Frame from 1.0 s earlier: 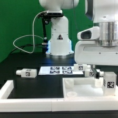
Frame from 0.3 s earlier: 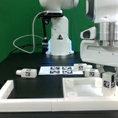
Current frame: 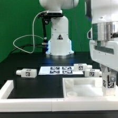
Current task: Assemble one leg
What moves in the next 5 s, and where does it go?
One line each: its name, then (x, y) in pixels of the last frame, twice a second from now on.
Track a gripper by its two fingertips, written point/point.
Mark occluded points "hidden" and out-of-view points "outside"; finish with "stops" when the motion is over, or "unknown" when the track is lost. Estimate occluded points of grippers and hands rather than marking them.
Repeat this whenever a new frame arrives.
white table leg with markers: (109, 85) (109, 85) (110, 85) (110, 85) (109, 85) (109, 85) (109, 85) (109, 85) (109, 85) (108, 85) (102, 85)
white square tabletop: (90, 90) (90, 90) (90, 90) (90, 90) (90, 90) (90, 90) (90, 90) (90, 90) (90, 90) (88, 89) (83, 87)
gripper: (107, 78)/(111, 81) (109, 78)/(111, 81) (102, 78)/outside (99, 80)/outside (103, 80)/(116, 81) (104, 80)/(112, 81) (109, 79)/(110, 82) (106, 78)/(117, 82) (103, 78)/outside (101, 81)/outside (101, 81)/(111, 83)

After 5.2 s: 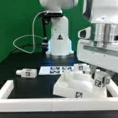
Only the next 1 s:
white table leg with markers: (99, 85) (96, 84) (99, 85)
white square tabletop: (81, 86) (79, 86) (82, 88)
gripper: (97, 80)/(106, 83) (91, 79)/(98, 83) (88, 69)/(104, 73)

